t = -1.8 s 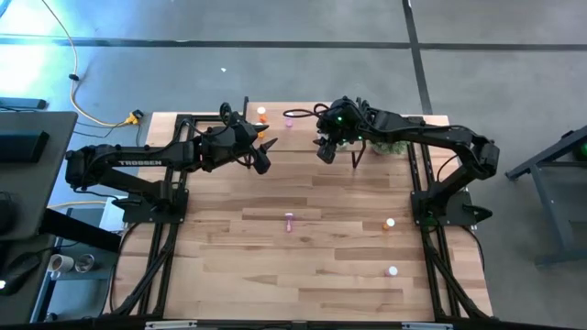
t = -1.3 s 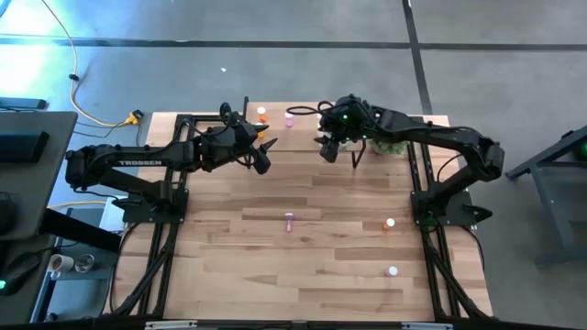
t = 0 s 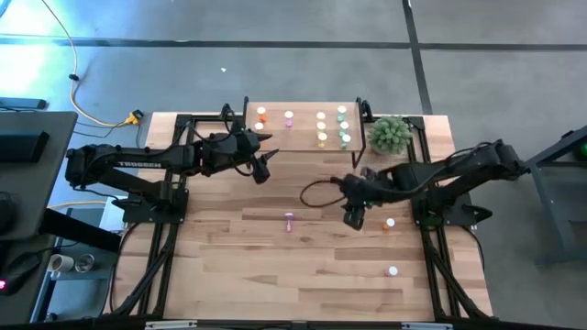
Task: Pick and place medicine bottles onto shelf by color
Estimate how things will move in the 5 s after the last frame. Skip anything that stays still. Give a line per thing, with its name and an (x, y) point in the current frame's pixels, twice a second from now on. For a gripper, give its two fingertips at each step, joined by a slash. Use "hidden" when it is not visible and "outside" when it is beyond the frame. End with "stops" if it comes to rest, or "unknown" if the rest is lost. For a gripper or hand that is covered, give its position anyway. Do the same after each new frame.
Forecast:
robot's left gripper: (272, 136)/(279, 148) (274, 150)/(279, 163) (276, 162)/(280, 176) (276, 164)/(280, 177) (276, 164)/(281, 177) (277, 163)/(282, 176) (277, 163)/(281, 176) (277, 163)/(281, 176) (277, 165)/(282, 178) (278, 177)/(280, 191) (269, 195)/(269, 208)
robot's right gripper: (341, 206)/(345, 197) (356, 230)/(361, 221) (375, 252)/(380, 243) (394, 266)/(399, 258) (400, 282)/(404, 272) (396, 283)/(401, 274) (389, 279)/(394, 271) (385, 275)/(390, 267) (386, 272)/(389, 268) (371, 272)/(374, 268) (338, 260)/(341, 256)

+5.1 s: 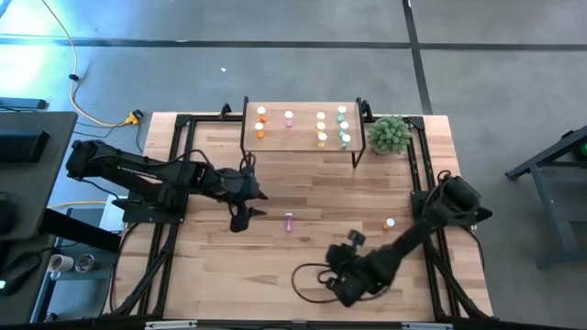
pink bottle with white cap: hidden hidden hidden hidden hidden hidden hidden hidden hidden (283, 182) (285, 157)
robot's left gripper: (267, 199)/(266, 213) (268, 211)/(264, 225) (276, 202)/(273, 217) (280, 188)/(278, 203) (285, 183)/(284, 196) (286, 185)/(285, 199) (286, 189)/(285, 199) (286, 191)/(285, 198) (286, 187)/(285, 195) (285, 177)/(286, 185) (285, 143)/(287, 151)
robot's right gripper: (331, 258)/(333, 253) (303, 246)/(304, 240) (288, 220)/(290, 215) (284, 205)/(285, 200) (284, 202)/(284, 197) (283, 203)/(284, 198) (283, 203)/(284, 198) (283, 203)/(284, 198) (285, 205)/(287, 194) (299, 186)/(302, 173) (316, 150)/(321, 137)

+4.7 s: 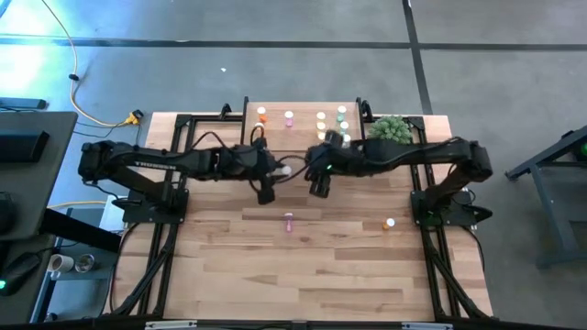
pink bottle with white cap: (284, 172) (285, 147) (286, 132) stops
robot's left gripper: (287, 168)/(288, 175) (281, 124)/(284, 130) (285, 126)/(288, 132) (286, 126)/(290, 132) (286, 126)/(290, 132) (287, 123)/(292, 132) (287, 118)/(293, 128) (277, 121)/(282, 132) (268, 153)/(271, 165) (265, 168)/(269, 179) (265, 171)/(269, 183)
robot's right gripper: (306, 173)/(309, 160) (321, 142)/(327, 130) (323, 139)/(329, 126) (324, 140)/(330, 127) (324, 140)/(330, 127) (324, 140)/(330, 127) (325, 141)/(330, 129) (325, 160)/(330, 148) (333, 184)/(338, 172) (346, 215)/(353, 205) (358, 235)/(367, 228)

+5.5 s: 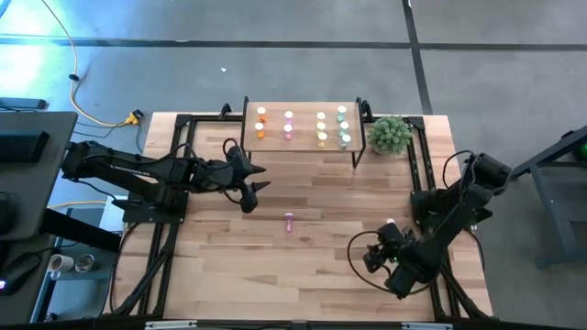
orange bottle with white cap: (388, 225) (388, 225) (388, 225) (388, 225) (388, 224) (386, 224) (381, 224) (369, 220) (362, 218) (362, 218) hidden
robot's right gripper: (368, 246)/(377, 240) (377, 246)/(388, 241) (383, 238)/(394, 233) (383, 230)/(394, 226) (384, 226)/(393, 223) (386, 225)/(390, 223) (381, 226)/(385, 225) (375, 228)/(376, 228) (373, 223)/(378, 221) (364, 219)/(370, 214) (364, 221)/(370, 216)

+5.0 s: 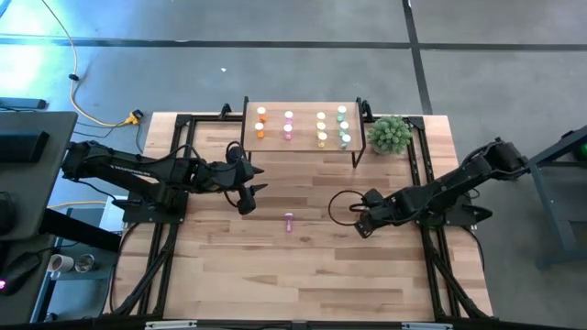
orange bottle with white cap: hidden hidden hidden (325, 221) (306, 200) (277, 194) (273, 194) (271, 193) stops
robot's left gripper: (264, 172)/(267, 184) (264, 172)/(267, 184) (264, 173)/(268, 184) (262, 188)/(264, 199) (264, 192)/(263, 204) (264, 183)/(264, 194) (262, 185)/(261, 197) (266, 183)/(266, 195) (267, 184)/(267, 194) (267, 185)/(267, 193) (266, 182)/(267, 189)
robot's right gripper: (364, 221)/(370, 216) (361, 223)/(367, 218) (359, 225)/(362, 222) (327, 228)/(329, 223) (304, 207)/(304, 202) (277, 200)/(278, 195) (267, 198)/(268, 193) (268, 198)/(269, 193) (268, 198)/(269, 193) (268, 198)/(269, 193) (268, 197)/(271, 186)

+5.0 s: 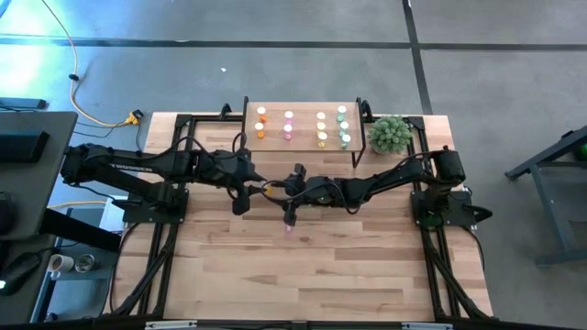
robot's left gripper: (266, 182)/(267, 189) (260, 173)/(261, 180) (250, 138)/(252, 145) (250, 132)/(253, 138) (255, 139)/(258, 145) (260, 137)/(263, 143) stops
robot's right gripper: (268, 197)/(271, 186) (271, 190)/(275, 177) (277, 182)/(282, 169) stops

